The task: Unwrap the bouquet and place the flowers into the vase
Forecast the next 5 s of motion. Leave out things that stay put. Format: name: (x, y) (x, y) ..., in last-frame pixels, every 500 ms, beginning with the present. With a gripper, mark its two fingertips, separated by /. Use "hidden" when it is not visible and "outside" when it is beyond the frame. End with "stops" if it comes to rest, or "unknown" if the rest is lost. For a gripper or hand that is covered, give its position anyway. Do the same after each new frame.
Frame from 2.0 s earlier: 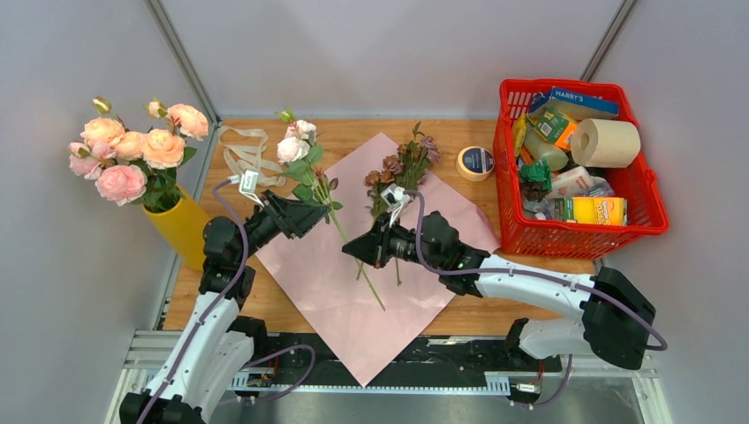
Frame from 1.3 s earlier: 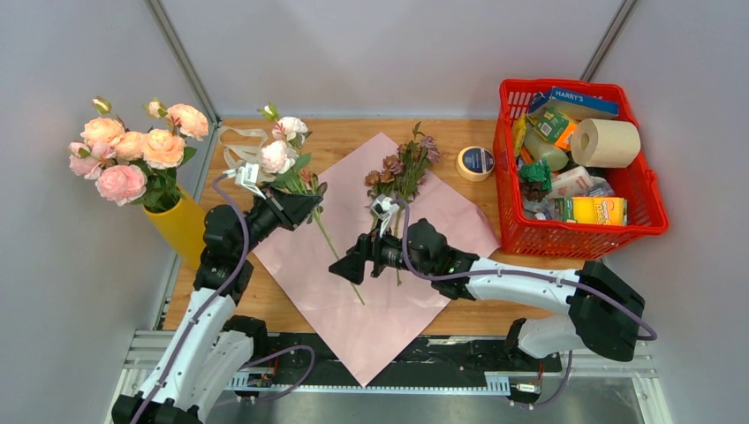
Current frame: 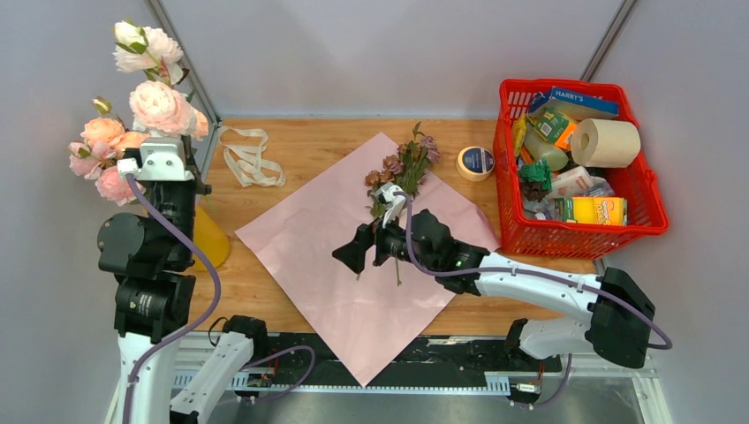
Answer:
pale pink rose stem: (158, 96) (124, 81) (131, 93) (140, 113) (151, 132) (161, 151) (167, 160) (171, 166) stops
robot's left gripper: (187, 130)/(187, 130) (145, 117)/(145, 117) (143, 131)/(143, 131) (155, 162)/(155, 162) (140, 177)/(170, 166) (134, 177)/(169, 166) (168, 167)/(202, 167) (266, 188)/(287, 199) (296, 228)/(310, 235) stops
robot's right gripper: (333, 252)/(357, 234) (342, 251)/(365, 232) (354, 244)/(379, 225) (360, 247)/(386, 228) (360, 247)/(385, 228) (358, 250)/(384, 233) (351, 247)/(378, 232) (362, 228)/(393, 223) (390, 219)/(404, 219) (391, 225)/(401, 225) (398, 223)/(399, 223)

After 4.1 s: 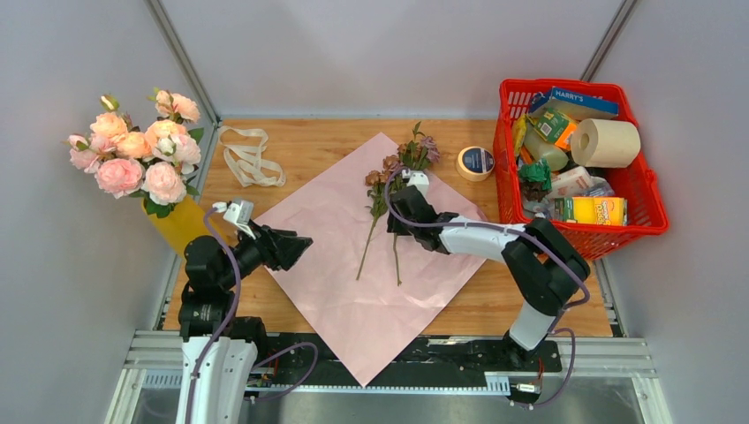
pale pink rose stem: (171, 170) (171, 170) (171, 170) (171, 170) (171, 170) (171, 170) (171, 170) (171, 170) (162, 172) (155, 174) (149, 175)
mauve rose stem: (412, 178) (412, 178) (406, 167) (364, 153) (320, 156) (290, 146) (219, 120) (169, 82) (156, 69) (156, 79) (161, 95)
robot's left gripper: (296, 233)/(310, 238) (295, 232)/(310, 238) (294, 231)/(309, 236) (302, 215)/(313, 221) (324, 217)/(329, 225) (330, 225)/(330, 225) (273, 191)/(273, 191) (200, 142)/(200, 142) (170, 132)/(170, 132) (172, 142)/(172, 142) (174, 161)/(174, 161)
robot's right gripper: (389, 220)/(402, 220) (395, 225)/(400, 225) (400, 219)/(400, 219) (375, 217)/(376, 217) (338, 242)/(339, 241) (329, 247)/(330, 246) (327, 255)/(346, 233) (344, 252)/(364, 231) (351, 247)/(372, 226) (358, 248)/(379, 227) (359, 248)/(381, 227)

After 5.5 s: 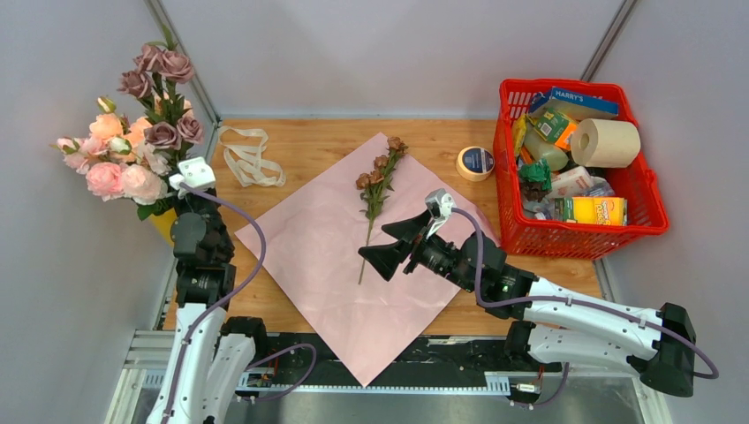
mauve rose stem: (165, 109) (178, 127) (220, 145) (230, 142) (226, 137) stops
brown rose stem: (377, 192) (377, 192) (377, 192) (377, 192) (377, 192) (377, 192) (373, 189) (373, 185) (375, 180) (360, 183) (336, 190)
robot's left gripper: (180, 173)/(180, 173) (176, 182)/(176, 182) (186, 193)/(207, 188) (191, 195)/(213, 191) (259, 201)/(280, 206) (277, 221)/(295, 226) (282, 224)/(298, 229) (284, 223)/(298, 228) (309, 232)/(318, 233) (343, 221)/(349, 227) (366, 226)/(369, 230)
robot's right gripper: (360, 249)/(382, 227) (361, 249)/(383, 228) (359, 247)/(383, 227) (350, 237)/(379, 226) (374, 210)/(387, 210) (369, 213)/(380, 213) (370, 215)/(375, 215) (374, 212)/(374, 212) (386, 214)/(386, 214) (371, 229)/(372, 228) (357, 245)/(357, 244)

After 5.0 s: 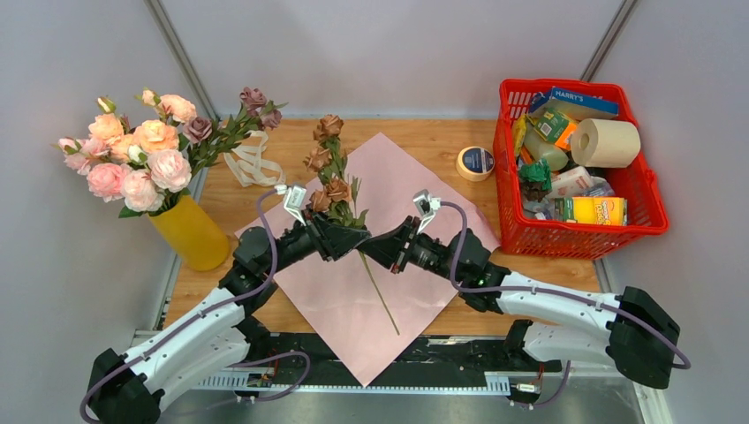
pale pink rose stem: (153, 180) (153, 180) (153, 180) (153, 180) (152, 180) (150, 179) (143, 180) (137, 182) (141, 182) stops
brown rose stem: (337, 191) (327, 185) (236, 147) (184, 113) (185, 104) (188, 96) (187, 108) (215, 121) (225, 124) (223, 119) (217, 119)
robot's left gripper: (366, 226)/(369, 231) (356, 225)/(356, 225) (279, 183)/(279, 183) (201, 149)/(201, 149) (193, 135)/(193, 135) (171, 135)/(171, 135) (181, 154)/(181, 154) (173, 167)/(191, 164) (170, 163)/(198, 163) (184, 154)/(214, 158) (189, 167)/(189, 167)
robot's right gripper: (358, 244)/(358, 243) (350, 253)/(357, 243) (352, 252)/(366, 235) (354, 252)/(370, 235) (358, 251)/(375, 233) (364, 249)/(381, 231) stops

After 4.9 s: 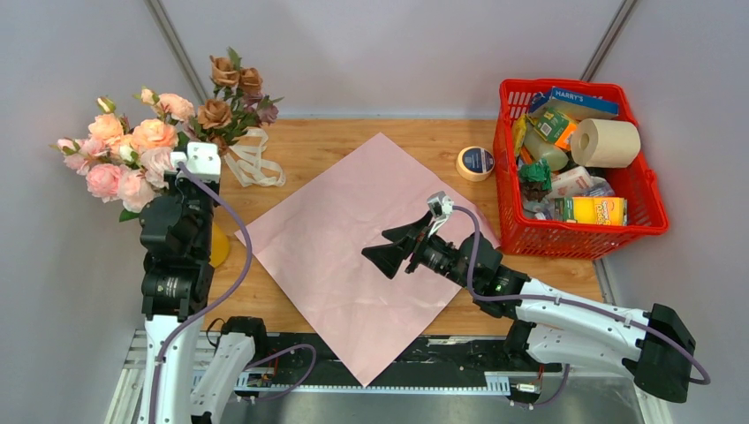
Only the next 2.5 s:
brown rose stem: (221, 112) (207, 133) (206, 141) (205, 149) stops
robot's left gripper: (197, 157)/(197, 157) (191, 185)/(191, 185) (185, 200)/(185, 200) (182, 198)/(194, 196) (180, 180)/(213, 180) (268, 182)/(288, 192)
robot's right gripper: (363, 250)/(382, 233) (363, 250)/(382, 233) (363, 250)/(382, 233) (364, 250)/(383, 232) (362, 248)/(383, 232) (383, 226)/(413, 210)

